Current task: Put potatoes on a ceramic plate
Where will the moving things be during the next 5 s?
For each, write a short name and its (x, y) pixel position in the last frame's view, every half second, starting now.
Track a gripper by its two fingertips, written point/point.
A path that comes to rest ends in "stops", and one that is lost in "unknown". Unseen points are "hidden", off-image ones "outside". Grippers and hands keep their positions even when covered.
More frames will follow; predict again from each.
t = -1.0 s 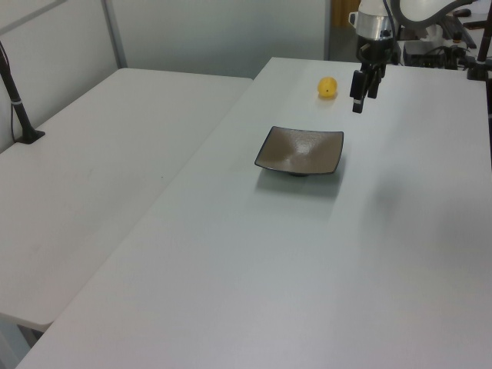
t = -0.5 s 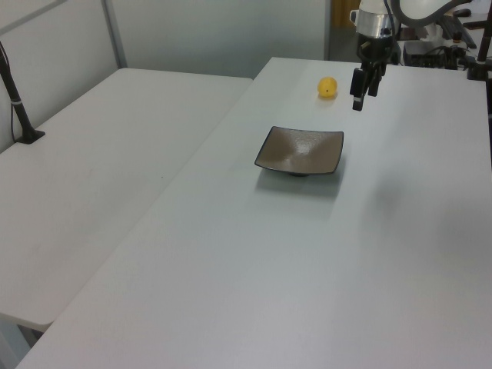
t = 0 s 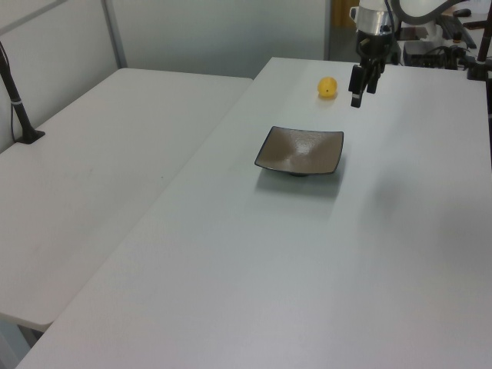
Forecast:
yellow potato: (327, 87) (327, 87) (327, 87) (327, 87) (327, 87) (327, 87) (327, 87) (328, 87) (328, 86) (328, 79) (324, 73)
gripper: (371, 95)/(357, 108) (356, 81)/(338, 91) (345, 74)/(323, 81) (334, 73)/(310, 79) (331, 70)/(305, 72) (336, 74)/(310, 72) (339, 84)/(314, 83) (341, 87)/(316, 85) (339, 90)/(319, 89) (337, 87)/(319, 86) (334, 71)/(316, 70)

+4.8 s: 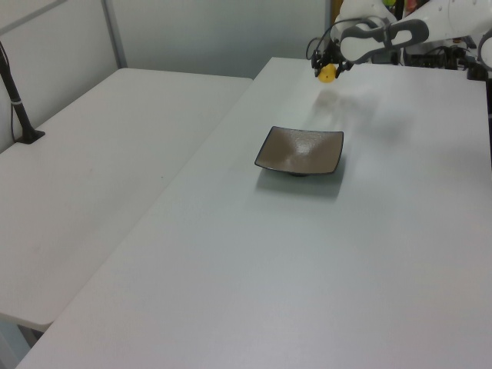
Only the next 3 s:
yellow potato: (327, 72) (319, 74) (312, 98) (303, 130) (297, 152) stops
gripper: (336, 77)/(317, 76) (328, 77)/(309, 77) (316, 99)/(297, 102) (317, 124)/(294, 133) (320, 120)/(295, 130) (349, 109)/(333, 127) (369, 101)/(355, 117)

